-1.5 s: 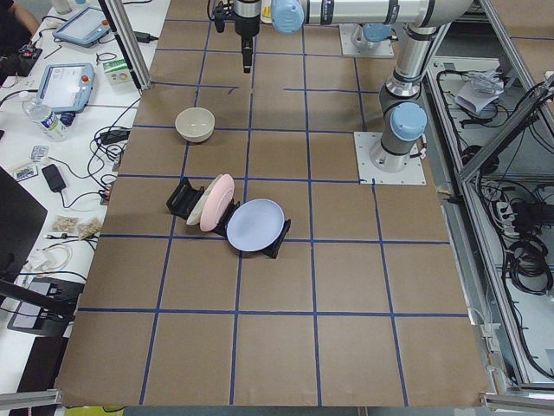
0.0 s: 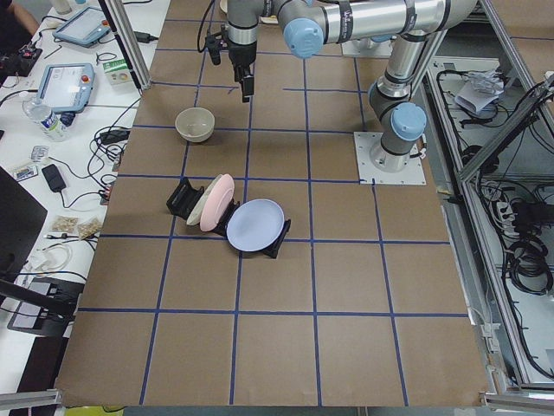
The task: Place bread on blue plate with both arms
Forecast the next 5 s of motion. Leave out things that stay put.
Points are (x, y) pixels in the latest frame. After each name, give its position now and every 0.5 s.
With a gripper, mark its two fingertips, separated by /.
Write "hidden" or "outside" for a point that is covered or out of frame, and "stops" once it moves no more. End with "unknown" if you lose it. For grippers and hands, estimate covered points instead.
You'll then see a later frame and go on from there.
blue plate: (255, 225) (255, 225) (255, 225) (255, 225) (255, 225) (255, 225) (255, 226) (255, 226) (257, 222) (257, 197) (255, 153)
robot's left gripper: (246, 104)/(238, 85) (261, 158)/(244, 141) (277, 213)/(255, 198) (283, 239)/(262, 225) (283, 250)/(266, 239) (279, 246)/(273, 242) (275, 244)/(275, 244) (274, 242)/(274, 242) (275, 232)/(275, 232) (285, 221)/(285, 221) (294, 179)/(294, 179)
robot's right gripper: outside outside outside outside outside (260, 1)/outside (271, 15)/(271, 5) (275, 19)/(274, 10) (276, 19)/(275, 13) (275, 11)/(274, 10) (270, 3)/(270, 2)

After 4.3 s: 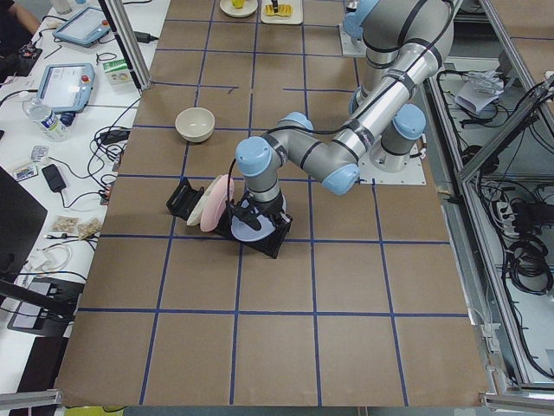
blue plate: (258, 218) (256, 174) (255, 130) (253, 87) (250, 74) (251, 80) (253, 84) stops
yellow ridged bread: (278, 10) hidden hidden hidden hidden (251, 23) (253, 34) (256, 55) (259, 75) (259, 82) (258, 81)
robot's left gripper: (278, 227)/(278, 227) (295, 203)/(295, 203) (283, 148)/(283, 148) (257, 98)/(257, 98) (252, 87)/(252, 87) (254, 95)/(254, 95) (255, 101)/(255, 101) (252, 102)/(252, 99) (245, 94)/(244, 78) (256, 80)/(255, 65) (260, 71)/(260, 57)
robot's right gripper: (276, 16)/(276, 13) (272, 8)/(272, 6) outside outside (251, 4)/(251, 3) (250, 22)/(251, 21) (248, 38)/(249, 36) (248, 57)/(249, 56) (252, 79)/(253, 77) (257, 89)/(259, 84) (244, 73)/(249, 64)

